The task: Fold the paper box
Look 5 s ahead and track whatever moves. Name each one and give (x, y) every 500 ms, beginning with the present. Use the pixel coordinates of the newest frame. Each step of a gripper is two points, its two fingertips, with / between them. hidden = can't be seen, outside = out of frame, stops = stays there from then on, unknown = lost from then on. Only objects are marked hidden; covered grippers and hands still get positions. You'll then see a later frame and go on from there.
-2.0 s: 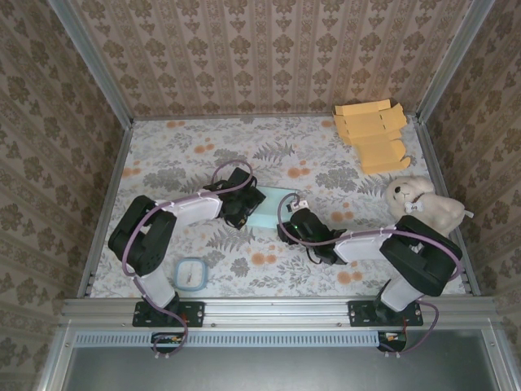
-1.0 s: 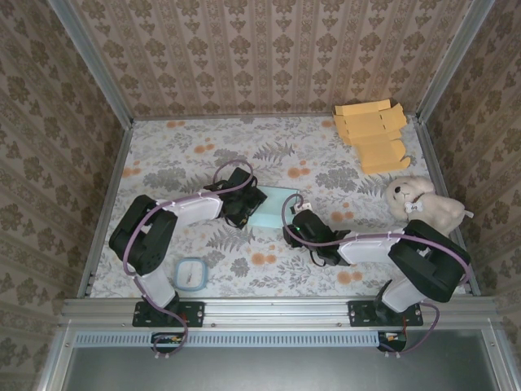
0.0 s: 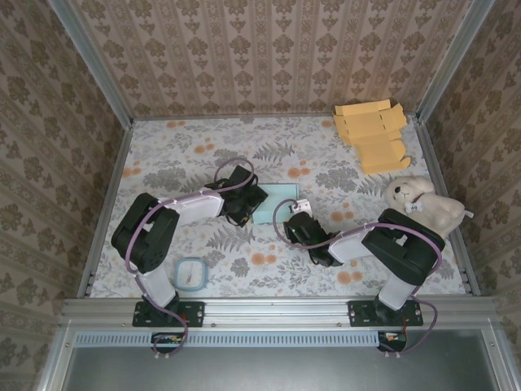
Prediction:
light blue paper box: (275, 204) (275, 204) (276, 204) (276, 204) (276, 205) (276, 206) (276, 206) (273, 209) (263, 215) stops
robot's left gripper: (248, 220)/(262, 203) (248, 219)/(263, 202) (252, 221)/(267, 205) (253, 221)/(268, 206) (254, 221)/(269, 207) (255, 224)/(271, 209) (254, 224)/(270, 210) (251, 225)/(268, 211) (233, 228)/(252, 216) (218, 221)/(238, 209) (223, 224)/(243, 212)

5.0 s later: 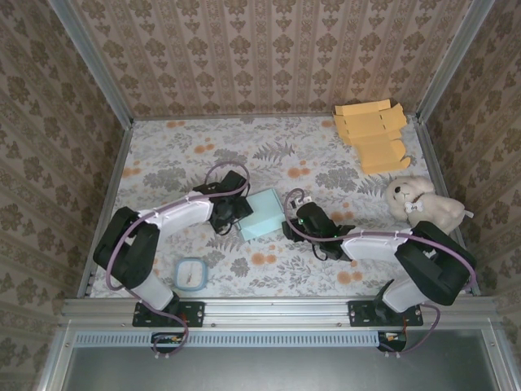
light blue paper box: (260, 214) (263, 210) (266, 206) (266, 204) (267, 202) (266, 210) (265, 213) stops
robot's left gripper: (224, 224)/(243, 213) (229, 219)/(249, 207) (231, 214)/(250, 202) (233, 206)/(253, 197) (231, 204)/(251, 198) (230, 209)/(253, 197) (239, 225)/(261, 207) (237, 231)/(259, 212) (238, 228)/(258, 207) (241, 230)/(260, 208) (242, 235)/(261, 214)
robot's right gripper: (286, 223)/(297, 220) (283, 226)/(296, 222) (280, 224)/(294, 219) (280, 195)/(295, 192) (281, 197)/(292, 197) (281, 208)/(290, 209) (278, 210)/(288, 212) stops

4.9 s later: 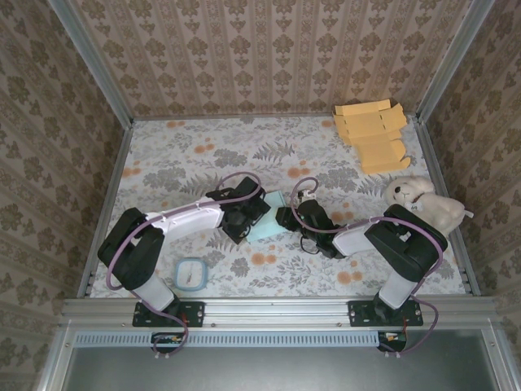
light blue paper box: (265, 216) (265, 216) (265, 216) (264, 215) (264, 214) (264, 214) (261, 212) (257, 210) stops
robot's right gripper: (279, 211)/(289, 213) (279, 212)/(289, 213) (279, 212)/(289, 213) (282, 214)/(294, 215) (283, 219)/(293, 219) (283, 223)/(290, 222) (279, 218)/(287, 217) (273, 214)/(284, 211) (271, 215)/(281, 212) (256, 226)/(264, 223) (251, 226)/(258, 224)

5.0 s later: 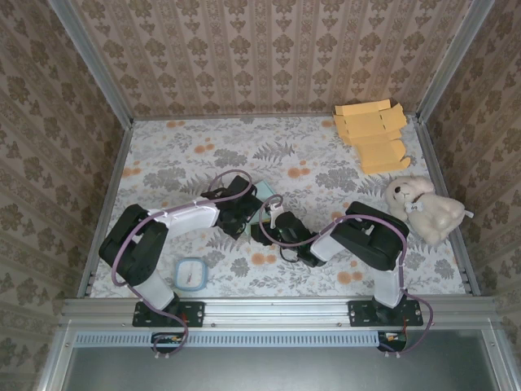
light blue paper box: (256, 207) (259, 202) (258, 198) (255, 197) (254, 197) (255, 197) (256, 197) (260, 196) (262, 194) (255, 202) (255, 203)
robot's left gripper: (241, 230)/(256, 209) (236, 230)/(255, 210) (221, 186)/(242, 172) (236, 183)/(252, 171) (234, 197)/(251, 185) (233, 203)/(251, 191) (235, 203)/(253, 192) (239, 203)/(257, 191) (241, 198)/(258, 186) (238, 214)/(258, 203) (229, 202)/(249, 191)
robot's right gripper: (251, 226)/(258, 224) (261, 217)/(267, 217) (271, 208)/(278, 208) (274, 197)/(280, 198) (281, 200)/(286, 201) (286, 218)/(286, 218) (272, 223)/(273, 223) (267, 221)/(267, 221) (268, 221)/(268, 221) (275, 222)/(275, 222) (283, 200)/(283, 200)

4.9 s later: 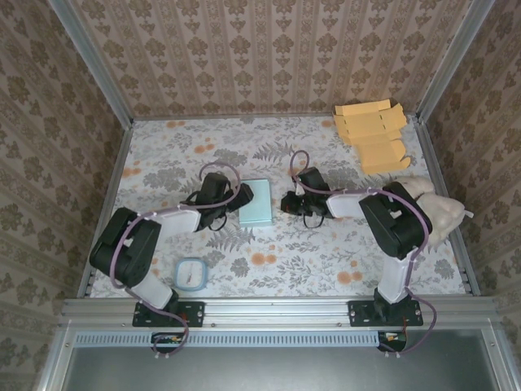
light blue paper box: (255, 203) (255, 203) (257, 200) (259, 203) (260, 204) (261, 204) (258, 197) (244, 184) (217, 177) stops
robot's left gripper: (227, 205)/(248, 194) (238, 194)/(257, 183) (248, 186)/(270, 179) (238, 176)/(262, 168) (227, 222)/(251, 210) (237, 226)/(259, 213) (238, 209)/(258, 195) (220, 175)/(239, 159) (188, 169)/(204, 151) (185, 175)/(201, 157) (198, 156)/(224, 146)
robot's right gripper: (283, 207)/(283, 207) (278, 191)/(278, 191) (276, 189)/(276, 189) (290, 204)/(292, 205) (290, 193)/(301, 193) (275, 184)/(287, 183) (275, 191)/(283, 190) (260, 184)/(268, 183) (228, 171)/(237, 170) (234, 181)/(244, 180) (292, 139)/(305, 137)

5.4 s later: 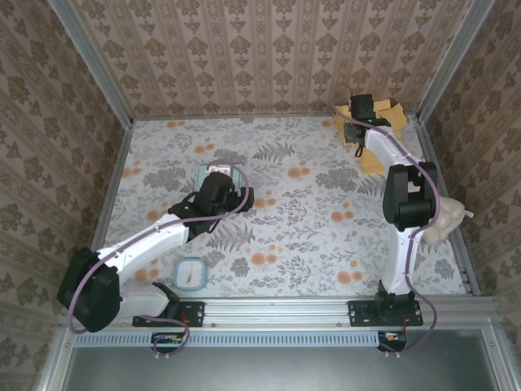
flat yellow box blank: (373, 136) (376, 135) (373, 136) (372, 137) (370, 136) (355, 110) (334, 121) (314, 170) (299, 210) (298, 213) (298, 215)
robot's left gripper: (219, 191)/(247, 191) (224, 188)/(251, 190) (226, 189)/(253, 191) (226, 189)/(253, 191) (226, 189)/(254, 192) (222, 192)/(250, 194) (197, 197)/(225, 191) (184, 219)/(210, 211) (211, 220)/(237, 213) (242, 208)/(262, 203) (254, 197)/(254, 197)
robot's right gripper: (352, 133)/(365, 132) (356, 150)/(366, 147) (353, 154)/(365, 151) (354, 148)/(366, 145) (351, 158)/(360, 155) (353, 146)/(353, 146) (309, 169)/(310, 169) (277, 221)/(287, 218) (294, 217)/(306, 213) (307, 226)/(320, 222) (296, 212)/(313, 205)

